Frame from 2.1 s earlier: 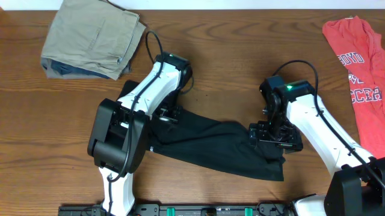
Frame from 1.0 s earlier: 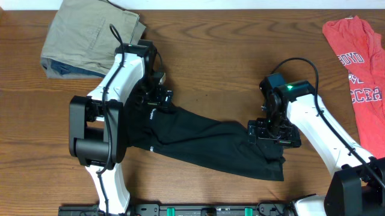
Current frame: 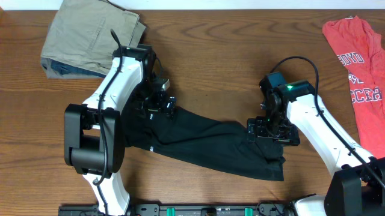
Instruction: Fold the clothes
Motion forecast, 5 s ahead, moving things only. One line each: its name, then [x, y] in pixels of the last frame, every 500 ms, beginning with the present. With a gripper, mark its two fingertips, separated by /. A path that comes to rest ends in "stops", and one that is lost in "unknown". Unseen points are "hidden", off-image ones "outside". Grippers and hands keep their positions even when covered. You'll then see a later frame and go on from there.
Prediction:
black garment: [196, 137] [196, 137] [196, 137] [196, 137] [193, 138] [186, 139] [183, 140] stops
left gripper: [171, 113]/[153, 113] [171, 111]/[154, 110] [170, 113]/[154, 112] [167, 117]/[153, 116] [158, 117]/[145, 118] [147, 116]/[136, 118] [142, 116]/[130, 118] [137, 116]/[125, 119] [131, 118]/[120, 121] [135, 121]/[123, 124] [140, 125]/[128, 129]
right gripper: [251, 139]/[286, 145] [251, 140]/[286, 146] [251, 140]/[286, 146] [251, 140]/[286, 146] [256, 140]/[280, 146] [257, 144]/[268, 149] [256, 148]/[264, 153] [260, 147]/[269, 152] [277, 142]/[291, 152] [268, 146]/[283, 155] [253, 153]/[268, 159]

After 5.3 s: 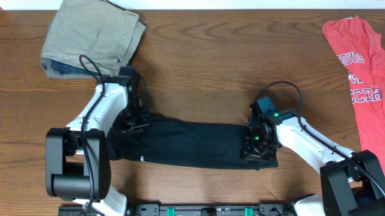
black garment: [182, 140] [179, 139] [191, 139] [200, 139] [200, 139] [200, 139] [200, 139] [196, 139] [210, 138] [216, 138] [211, 138]
left gripper: [143, 127]/[131, 131] [125, 131]/[112, 138] [118, 128]/[107, 140] [118, 127]/[108, 140] [121, 128]/[111, 140] stops
right gripper: [245, 156]/[260, 161] [246, 150]/[258, 156] [266, 143]/[274, 150] [286, 135]/[297, 147] [291, 125]/[312, 141] [284, 125]/[305, 142] [272, 129]/[293, 143] [277, 135]/[283, 141] [296, 128]/[300, 134] [300, 123]/[303, 128] [273, 127]/[277, 131]

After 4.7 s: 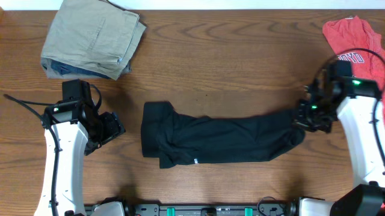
black garment: [215, 137] [207, 138] [203, 138] stops
right gripper: [295, 121]/[298, 125] [255, 132]/[259, 137] [236, 137]/[240, 141] [228, 138]/[237, 142] [226, 131]/[243, 137] [231, 128]/[249, 134] [220, 141]/[239, 147] [211, 136]/[231, 142] [207, 127]/[227, 133] [211, 122]/[229, 127] [221, 114]/[240, 119]

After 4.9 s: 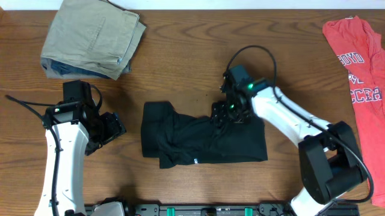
left gripper: [125, 128]/[114, 139] [135, 122]/[116, 139] [142, 115]/[120, 131] [150, 118]/[135, 133] [159, 123]/[140, 139] [161, 127]/[141, 142] [161, 129]/[141, 143] [155, 126]/[139, 141] [165, 131]/[145, 145] [162, 133]/[146, 145] [151, 139]/[147, 144]
right gripper: [214, 118]/[231, 122] [251, 98]/[277, 107] [288, 97]/[319, 113] [287, 100]/[319, 115] [287, 97]/[319, 112] stops

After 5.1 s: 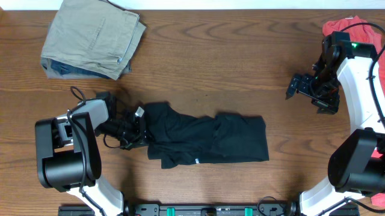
black garment: [204, 138] [187, 138] [181, 139] [193, 142] [196, 143] [197, 144] [202, 144] stops
left gripper: [149, 140]/[147, 143] [137, 127]/[134, 131] [145, 123]/[142, 127] [186, 135]/[182, 137] [202, 141]/[199, 142] [213, 146]/[209, 147] [220, 148]/[216, 149] [233, 156]/[222, 155] [246, 154]/[230, 152] [236, 144]/[220, 142] [225, 137]/[209, 134]

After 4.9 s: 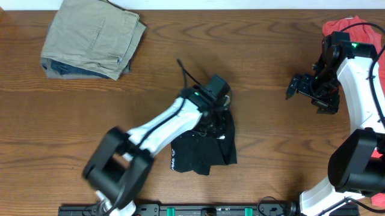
black garment: [204, 143] [204, 143] [204, 143] [204, 143] [204, 143] [204, 143] [204, 143] [204, 143] [203, 141] [194, 120] [173, 77]
left gripper: [224, 134]/[209, 132] [224, 142]/[206, 138] [222, 148]/[202, 145] [224, 162]/[207, 159] [224, 157]/[209, 157] [195, 130]/[187, 141] [177, 126]/[174, 140] [182, 133]/[180, 147] [184, 134]/[181, 140] [175, 113]/[173, 119] [164, 80]/[161, 85]

